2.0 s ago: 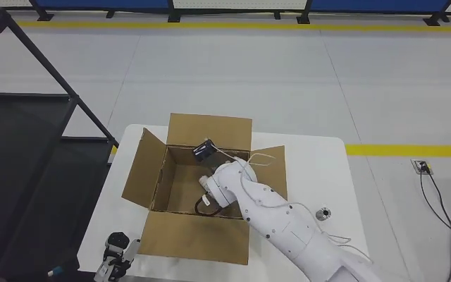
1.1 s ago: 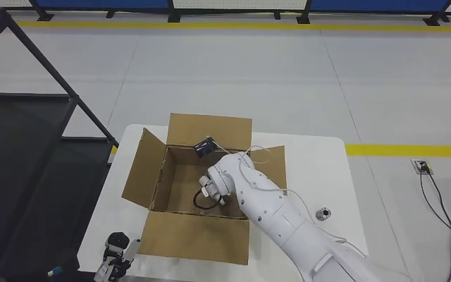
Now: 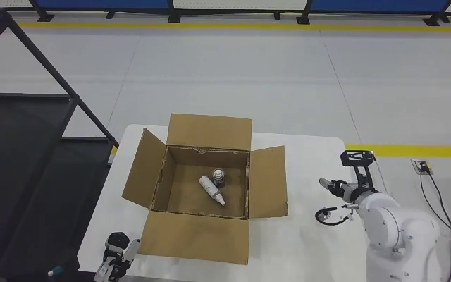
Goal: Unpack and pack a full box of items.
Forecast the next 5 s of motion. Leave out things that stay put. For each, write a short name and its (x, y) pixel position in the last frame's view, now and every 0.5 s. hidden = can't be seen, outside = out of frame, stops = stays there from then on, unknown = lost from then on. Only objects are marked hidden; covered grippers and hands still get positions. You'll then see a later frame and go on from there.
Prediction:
small silver metal cylinder: (323, 214) (323, 214) (323, 214) (324, 210) (266, 203) (212, 198) hidden hidden hidden hidden (195, 196)
robot's left gripper: (126, 241) (126, 241) (126, 241) (126, 241) (126, 241) (126, 241) (126, 241) (126, 241) (126, 241) (118, 224) (107, 217)
robot's right gripper: (342, 182) (338, 211) (327, 214) (327, 208) (296, 176) (206, 193) (195, 189) (194, 189) (178, 180) (217, 192) (223, 189)

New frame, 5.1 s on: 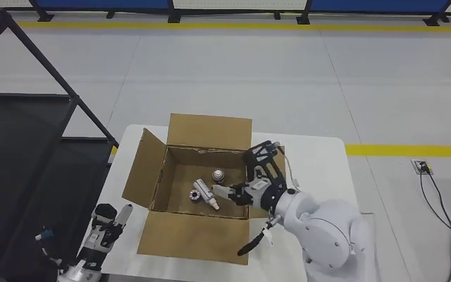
cardboard box: (204, 188) (208, 188) (209, 188) (205, 188) (202, 189) (202, 189) (202, 189) (202, 189) (201, 187) (202, 177) (203, 172)
robot's left gripper: (116, 209) (142, 194) (171, 200) (181, 202) (175, 202) (175, 201) (166, 200) (131, 228) (159, 259) (156, 226) (171, 204)
robot's right gripper: (235, 179) (295, 172) (277, 175) (250, 174) (224, 171) (220, 172) (221, 168) (237, 148) (244, 143) (253, 127) (248, 123)

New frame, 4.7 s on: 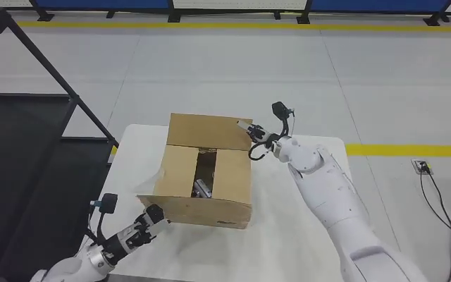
cardboard box: (202, 172) (203, 173) (202, 185) stops
robot's left gripper: (160, 217) (176, 202) (181, 202) (183, 202) (153, 199) (136, 202) (144, 199) (141, 191) (148, 180) (132, 178) (135, 176)
robot's right gripper: (250, 129) (248, 120) (241, 136) (232, 158) (228, 167) stops

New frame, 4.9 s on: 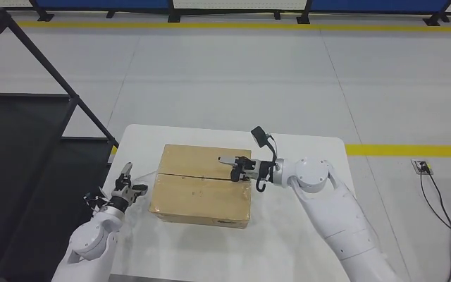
clear tape strip: (139, 181) (140, 182) (141, 181) (137, 179) (129, 176) (118, 168) (114, 161) (126, 166) (138, 167) (155, 168) (176, 172)
robot's left gripper: (135, 178) (137, 175) (142, 177) (131, 169) (119, 165) (110, 160) (111, 156) (128, 157) (157, 162) (182, 167) (202, 169)
robot's right gripper: (230, 166) (231, 167) (229, 165) (230, 165) (230, 166) (231, 166) (233, 165) (234, 166) (237, 167) (246, 167) (261, 168)

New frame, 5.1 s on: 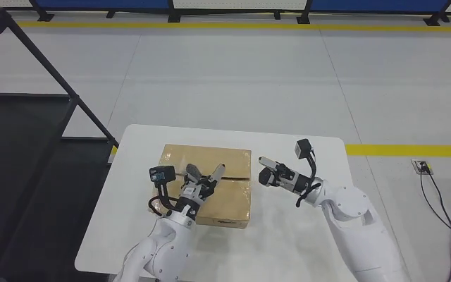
clear tape strip: (180, 173) (191, 173) (197, 175) stops
robot's left gripper: (206, 169) (218, 170) (227, 172) (225, 171) (116, 185) (117, 194) (117, 193) (105, 200) (107, 208) (104, 215) (106, 222)
robot's right gripper: (264, 168) (271, 170) (272, 169) (279, 160) (230, 157) (216, 163) (225, 170) (210, 167) (183, 171) (165, 168) (153, 173)

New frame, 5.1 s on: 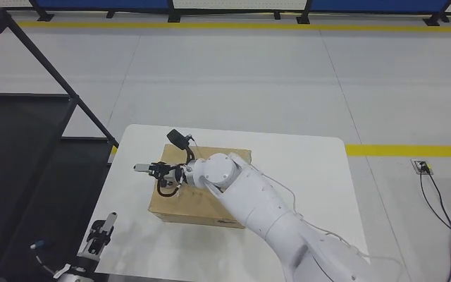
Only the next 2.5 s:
robot's left gripper: (107, 222) (115, 218) (125, 214) (130, 212) stops
robot's right gripper: (154, 173) (165, 171) (177, 167) (191, 173) (221, 173) (239, 171)

